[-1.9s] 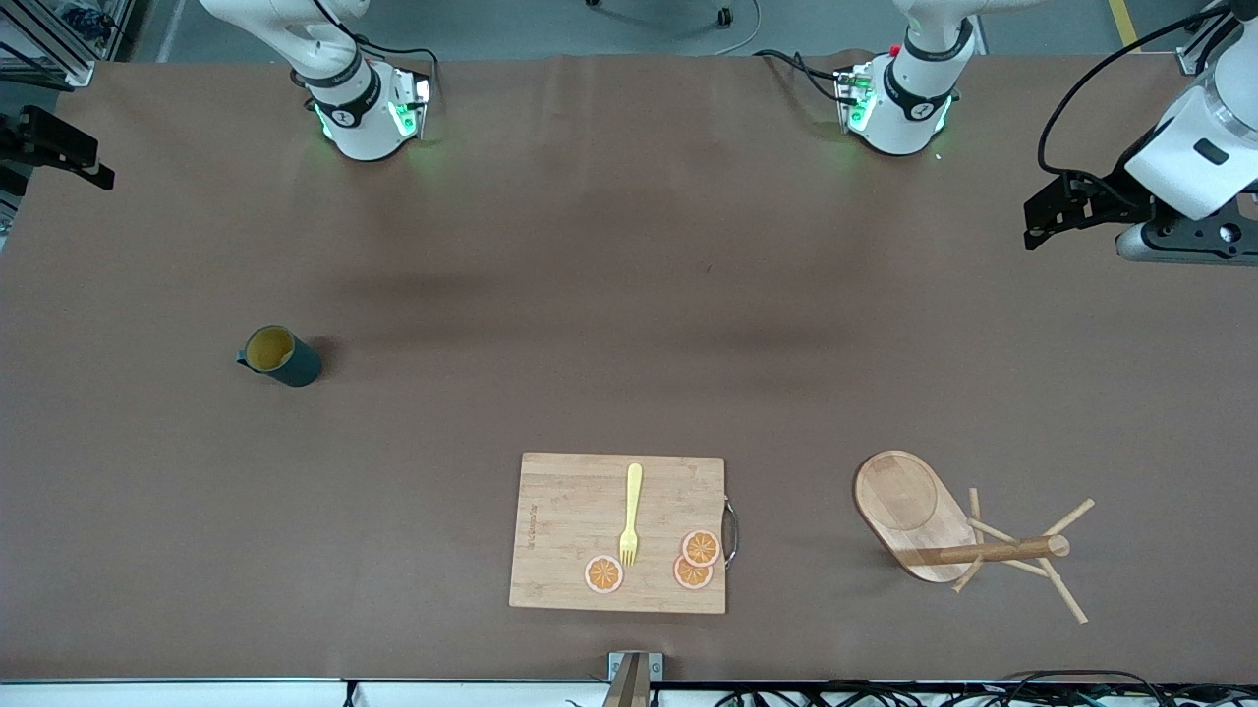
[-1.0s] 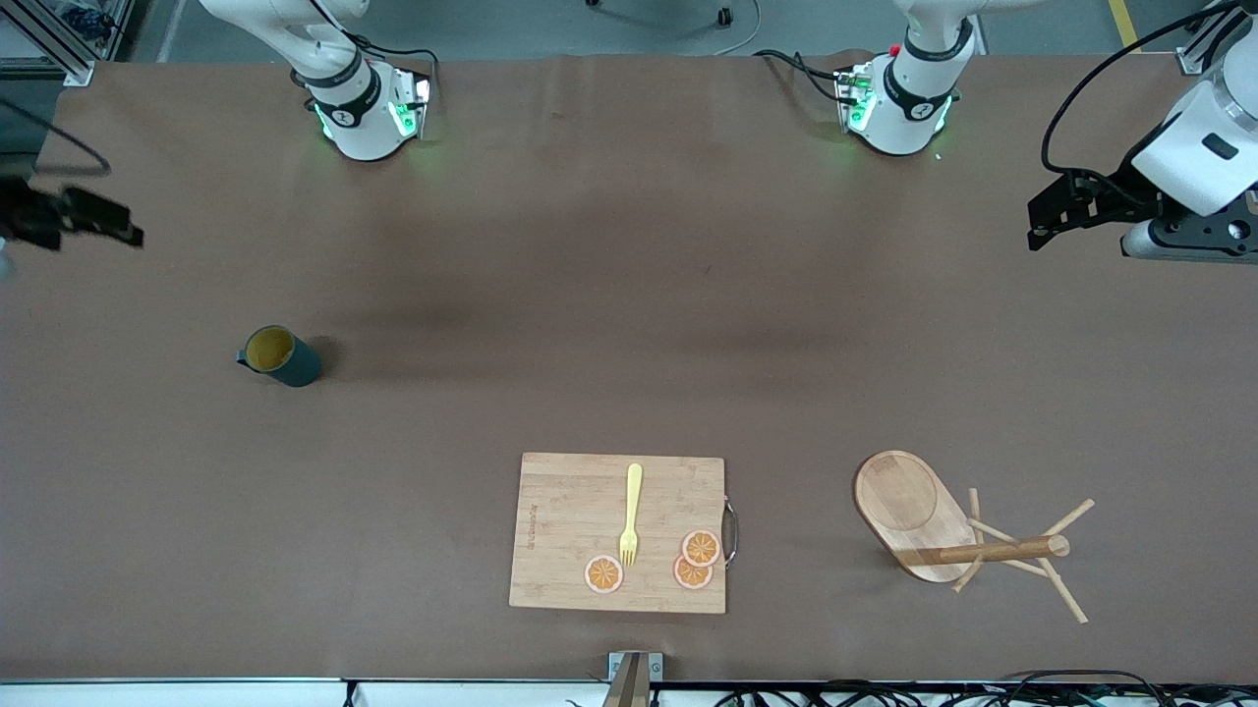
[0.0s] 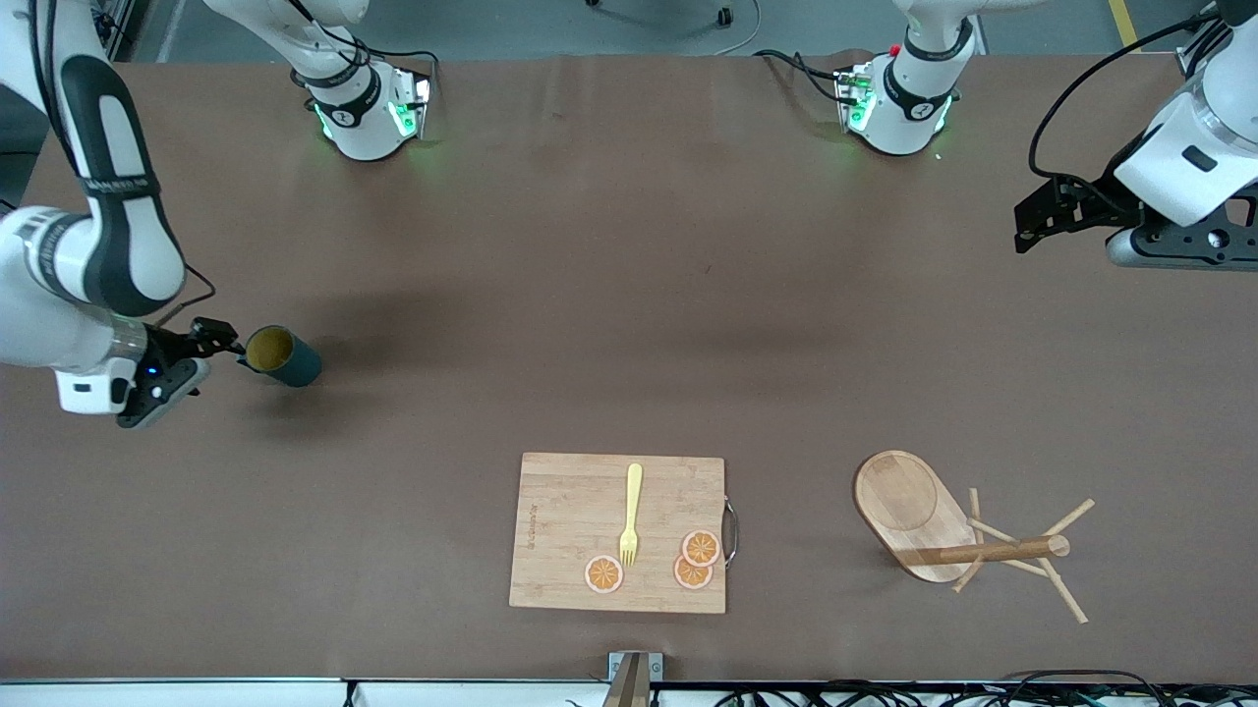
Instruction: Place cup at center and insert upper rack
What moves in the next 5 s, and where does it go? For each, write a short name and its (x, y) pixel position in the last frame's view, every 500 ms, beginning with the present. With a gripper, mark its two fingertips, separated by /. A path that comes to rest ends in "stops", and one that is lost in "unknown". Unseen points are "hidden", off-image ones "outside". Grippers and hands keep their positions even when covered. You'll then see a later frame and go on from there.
dark teal mug: (281, 355) (284, 357) (290, 355) (359, 336) (513, 305) (618, 296) (661, 297) stops
robot's left gripper: (1021, 246)/(1105, 250) (1012, 248)/(1095, 250) (1010, 248)/(1094, 251) (1009, 250)/(1093, 253) (1008, 250)/(1092, 253) (1000, 254)/(1083, 258) (962, 265)/(1041, 269) (877, 252)/(953, 252) (782, 226)/(853, 217) (681, 216)/(742, 194) (618, 232)/(665, 201)
robot's right gripper: (194, 387)/(237, 350) (240, 385)/(274, 355) (262, 371)/(265, 368) (327, 348)/(329, 347) (490, 309)/(492, 309) (601, 292)/(603, 292) (643, 297)/(645, 297) (623, 283)/(660, 285) (461, 300)/(525, 293) (200, 335)/(270, 330) (69, 324)/(143, 323)

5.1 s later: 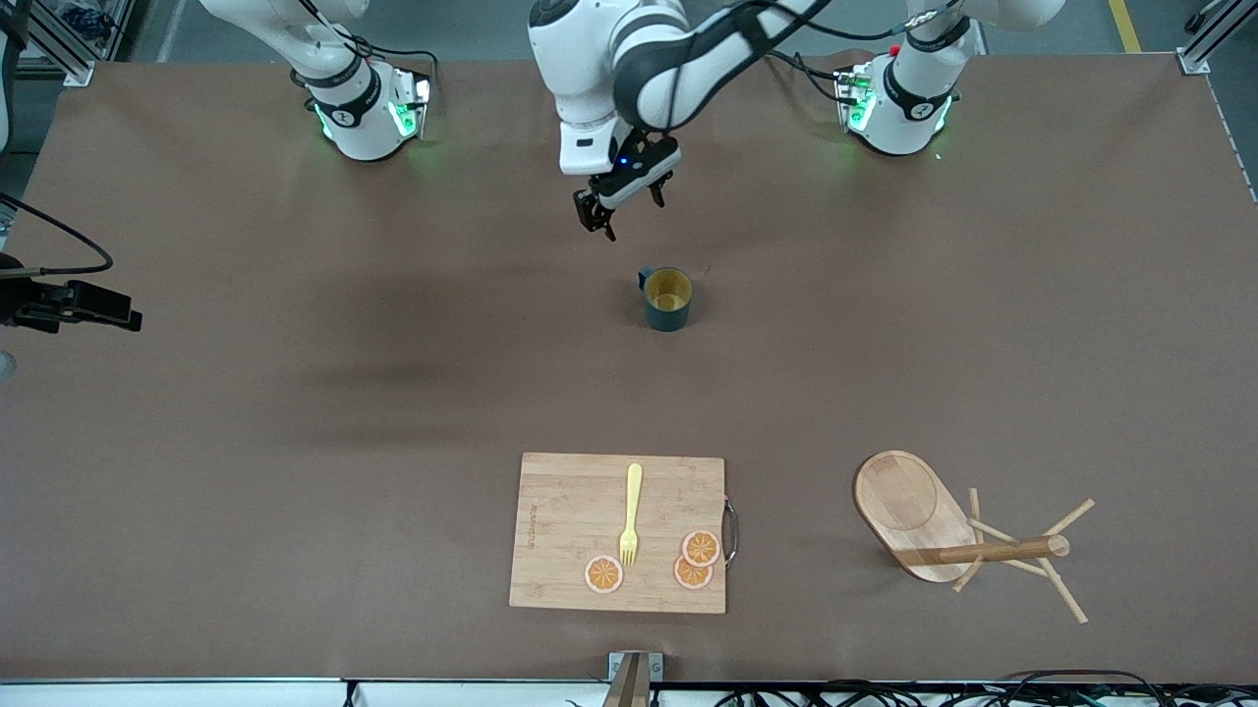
dark teal mug: (666, 298) (666, 298) (666, 298) (667, 303) (675, 303) (689, 297) (765, 336) (835, 401) (876, 449) (914, 496) (954, 533)
robot's left gripper: (612, 236)/(657, 205) (609, 266)/(644, 234) (631, 290)/(656, 264) (638, 303)/(654, 285) (636, 303)/(643, 296) (652, 290)/(659, 281) (728, 319)/(734, 307) (815, 389)/(820, 376) (884, 439)/(886, 425) (920, 495)/(918, 481) (959, 522)/(954, 507)
robot's right gripper: (59, 324)/(134, 322) (61, 302)/(136, 300) (41, 231)/(119, 229) (39, 198)/(118, 196) stops

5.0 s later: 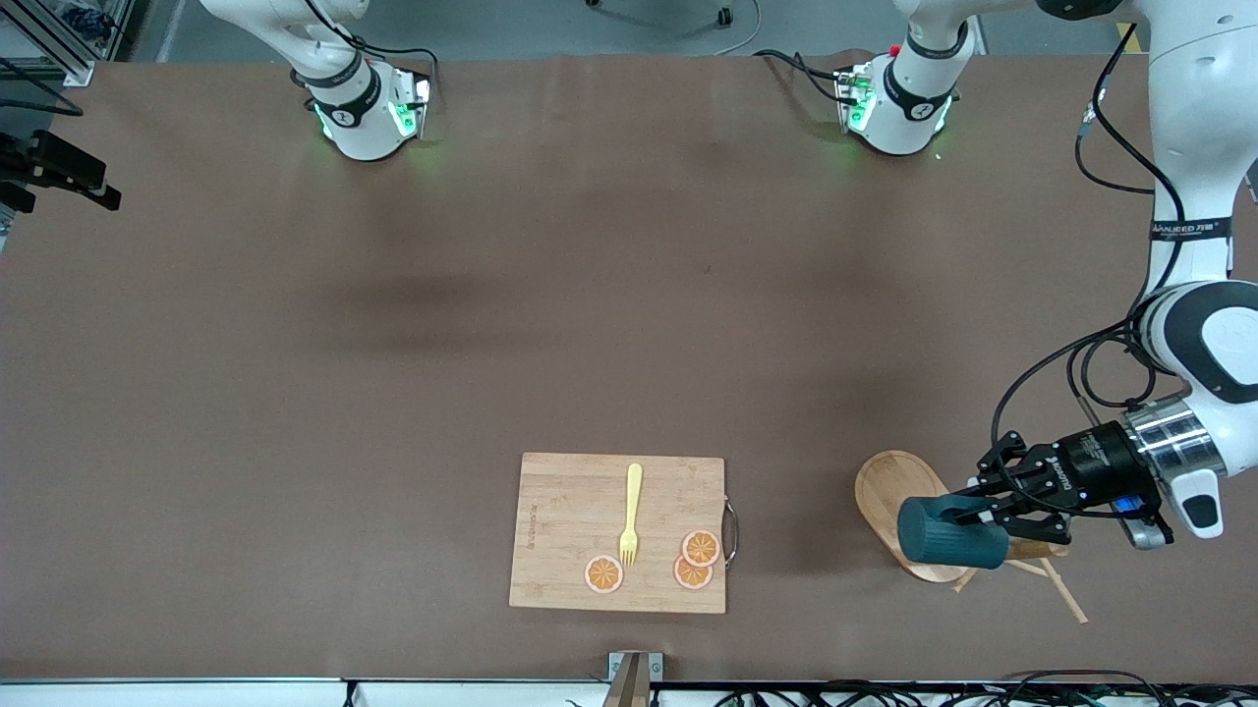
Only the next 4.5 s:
dark teal mug: (953, 532) (965, 539) (978, 541) (976, 539) stops
robot's left gripper: (957, 521)/(952, 506) (974, 529)/(968, 514) (986, 532)/(979, 518) (993, 544)/(975, 506) (996, 514)/(993, 459) (1016, 400)/(1081, 381) (1013, 286)/(1100, 290) (1011, 213)/(1096, 216) (1010, 209)/(1094, 214) unknown

